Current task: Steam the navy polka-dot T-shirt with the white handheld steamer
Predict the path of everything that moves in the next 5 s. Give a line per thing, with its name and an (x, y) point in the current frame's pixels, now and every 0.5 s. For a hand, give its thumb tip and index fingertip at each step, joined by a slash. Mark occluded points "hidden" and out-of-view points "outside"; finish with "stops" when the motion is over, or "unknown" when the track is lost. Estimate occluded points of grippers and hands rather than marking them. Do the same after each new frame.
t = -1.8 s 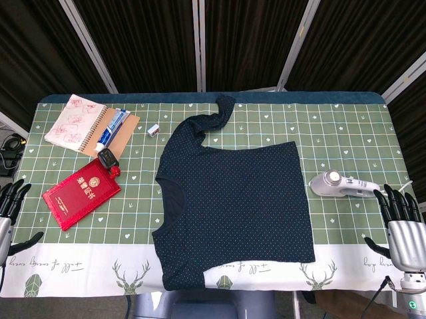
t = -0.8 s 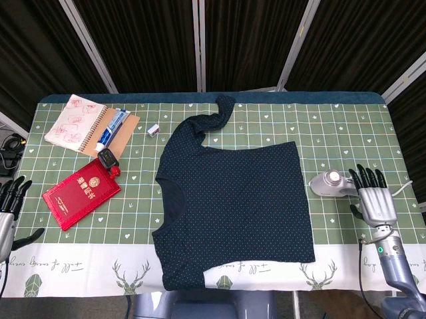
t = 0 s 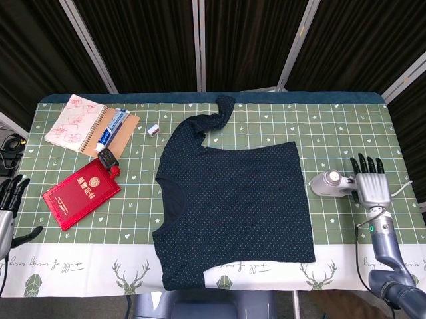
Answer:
white handheld steamer: (341, 185) (341, 185) (341, 184) (339, 180) (335, 169) (275, 181) (235, 207) (246, 208) (257, 209) (262, 209) (244, 217)
left robot hand: (41, 227)/(29, 179) (41, 226)/(28, 178) (41, 224)/(28, 176) (41, 223)/(29, 175) (42, 223)/(30, 175) (41, 222)/(27, 174) (38, 221)/(23, 173) (39, 221)/(26, 174) (41, 222)/(29, 174) stops
right robot hand: (353, 192)/(351, 158) (354, 189)/(353, 154) (355, 186)/(353, 153) (351, 183)/(348, 164) (344, 176)/(339, 160) (288, 184)/(280, 167) (247, 204)/(236, 188) (257, 206)/(245, 191) (267, 208)/(255, 193) (272, 210)/(259, 195) (254, 217)/(241, 202)

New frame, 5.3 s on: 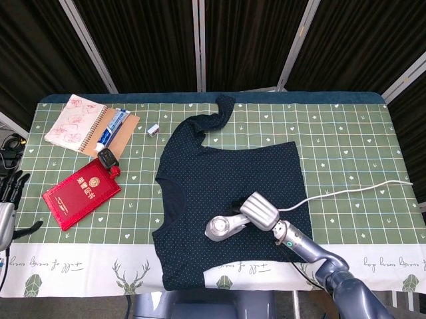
white handheld steamer: (234, 223) (270, 210) (277, 207) (261, 218) (261, 221) (275, 217) (287, 213) (274, 223) (266, 220) (299, 182) (337, 170)
right robot hand: (244, 222)/(232, 207) (280, 211)/(268, 197) (288, 209)/(276, 194) (271, 219)/(258, 203) (271, 222)/(258, 206) (286, 218)/(274, 202) (299, 216)/(287, 199) (284, 224)/(272, 208) (277, 221)/(264, 204) (310, 188)/(300, 169) (345, 178)/(340, 157)

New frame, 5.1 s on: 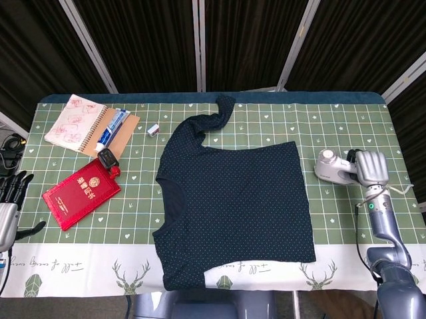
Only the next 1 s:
right robot hand: (352, 177)/(348, 156) (344, 183)/(341, 149) (340, 201)/(336, 157)

